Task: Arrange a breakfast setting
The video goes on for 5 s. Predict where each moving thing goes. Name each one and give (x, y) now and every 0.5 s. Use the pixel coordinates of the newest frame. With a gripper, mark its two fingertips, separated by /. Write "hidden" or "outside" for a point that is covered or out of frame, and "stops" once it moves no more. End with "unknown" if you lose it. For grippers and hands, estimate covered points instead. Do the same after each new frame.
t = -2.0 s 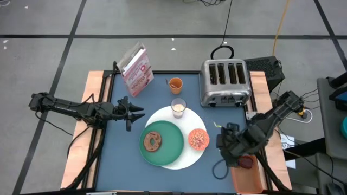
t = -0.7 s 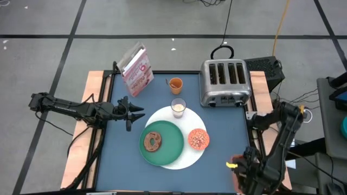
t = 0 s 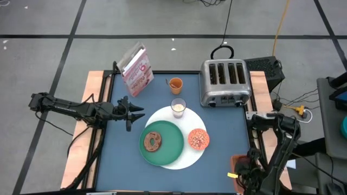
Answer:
robot's right gripper: (245, 165)/(249, 153) (244, 171)/(247, 159) (243, 171)/(247, 158) (242, 173)/(246, 160) (243, 176)/(246, 163) (244, 177)/(247, 165) (244, 178)/(246, 165) (244, 177)/(246, 166) (244, 176)/(246, 166) (245, 176)/(246, 166) (248, 177)/(249, 167)

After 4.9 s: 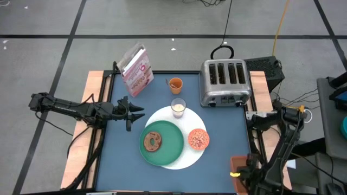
dark red fruit: hidden hidden hidden (207, 158) (185, 146) (174, 142) (172, 143) (170, 143) stops
robot's right gripper: (247, 177)/(248, 166) (248, 176)/(248, 165) (235, 175)/(234, 164) (208, 166)/(204, 155) (186, 147)/(181, 138) (173, 145)/(167, 137) (171, 146)/(166, 139) (171, 145)/(165, 138) (168, 145)/(162, 138) (169, 145)/(163, 137) (171, 145)/(165, 137)

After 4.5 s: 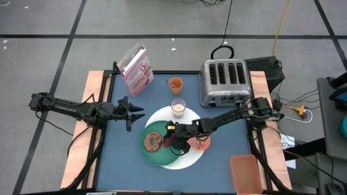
robot's right gripper: (169, 145)/(163, 137) (171, 145)/(165, 137) (171, 145)/(164, 137) (171, 146)/(164, 136) (171, 146)/(163, 136) (166, 132)/(162, 118) (168, 100)/(170, 84) (170, 72)/(175, 59) (165, 70)/(168, 59) (170, 78)/(172, 68) (170, 82)/(172, 71)

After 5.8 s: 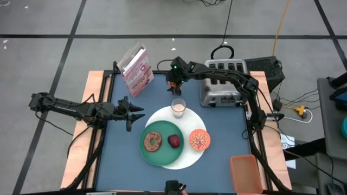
metal spoon: (172, 85) (172, 85) (172, 85) (172, 85) (172, 85) (171, 84) (171, 82) (177, 76) (192, 80) (206, 101) (216, 122)
robot's right gripper: (167, 90)/(167, 80) (167, 88)/(167, 80) (167, 87)/(167, 81) (167, 85)/(167, 82) (167, 84)/(167, 83) (167, 83)/(167, 83) (167, 83)/(167, 83) (170, 72)/(170, 72) (189, 74)/(189, 74) (203, 99)/(203, 99) (213, 119)/(213, 119)

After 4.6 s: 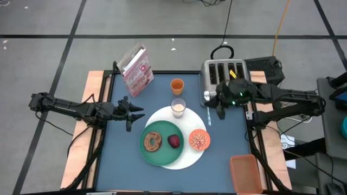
metal spoon: (208, 107) (219, 126) (220, 134) (219, 140) (219, 144) (218, 143) (218, 142) stops
robot's right gripper: (205, 104)/(205, 104) (215, 122)/(215, 122) (216, 130)/(216, 130) (216, 135)/(216, 135) (218, 138)/(218, 138) (217, 136)/(217, 136) (216, 137)/(217, 136) (215, 137)/(218, 136) (217, 135)/(220, 134) (214, 125)/(214, 124) (217, 115)/(217, 115)

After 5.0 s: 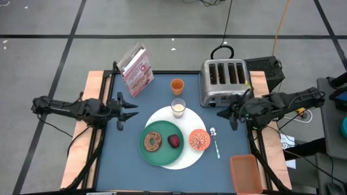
robot's left gripper: (139, 107)/(139, 113) (132, 101)/(133, 107) (129, 100)/(130, 106) (131, 102)/(132, 107) (135, 104)/(135, 109) stops
robot's right gripper: (217, 115)/(217, 115) (223, 107)/(223, 107) (224, 106)/(224, 106) (224, 107)/(224, 107) (224, 107)/(224, 107) (236, 105)/(236, 105) (235, 108)/(235, 108) (228, 111)/(228, 111) (220, 108)/(220, 108) (219, 112)/(219, 112) (217, 112)/(217, 112)

